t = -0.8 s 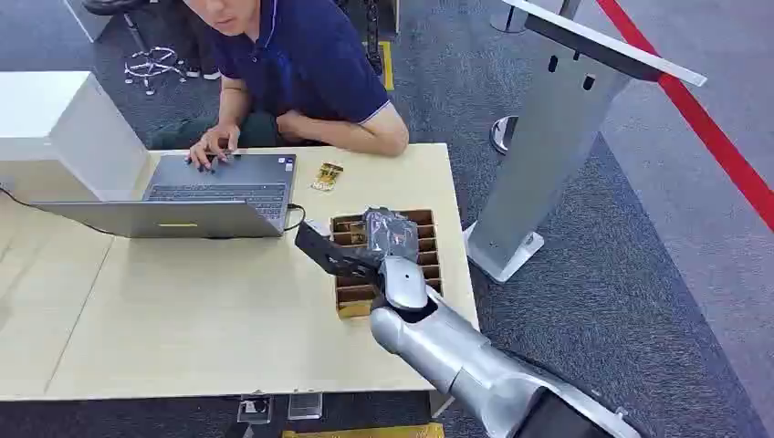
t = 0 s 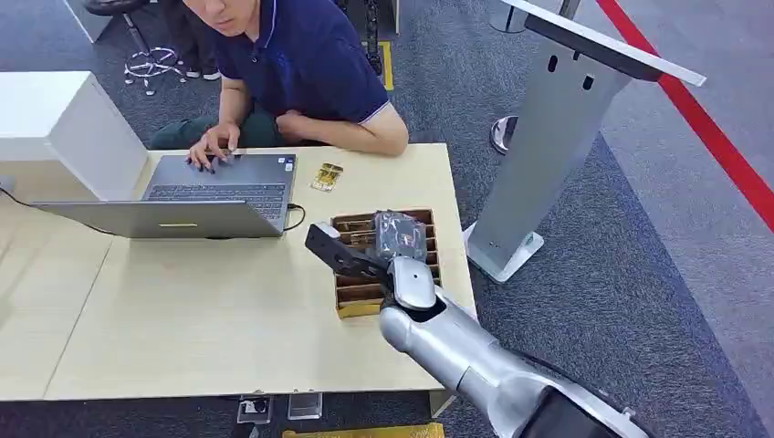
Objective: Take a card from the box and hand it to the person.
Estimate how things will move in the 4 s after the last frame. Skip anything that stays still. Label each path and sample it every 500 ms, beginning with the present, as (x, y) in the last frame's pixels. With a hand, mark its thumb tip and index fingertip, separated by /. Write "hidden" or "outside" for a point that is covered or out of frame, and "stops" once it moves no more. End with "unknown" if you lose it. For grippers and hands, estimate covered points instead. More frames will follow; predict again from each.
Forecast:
gold patterned card: (366, 232) (366, 232) (367, 234) (368, 237) (368, 228) (368, 205) (368, 182) (371, 172) (375, 167)
gloved robot hand: (373, 242)/(380, 223) (373, 243)/(380, 223) (373, 244)/(380, 225) (375, 244)/(379, 228) (375, 235)/(378, 220) (375, 212)/(378, 196) (375, 189)/(378, 172) (376, 181)/(392, 151) (377, 178)/(406, 134)
human hand on the right: (278, 119)/(283, 131) (277, 119)/(281, 131) (273, 117)/(278, 129) (290, 121)/(294, 131) (327, 136)/(331, 143) (343, 149)/(349, 157) (358, 162)/(367, 170) (364, 161)/(376, 169) (366, 157)/(381, 166)

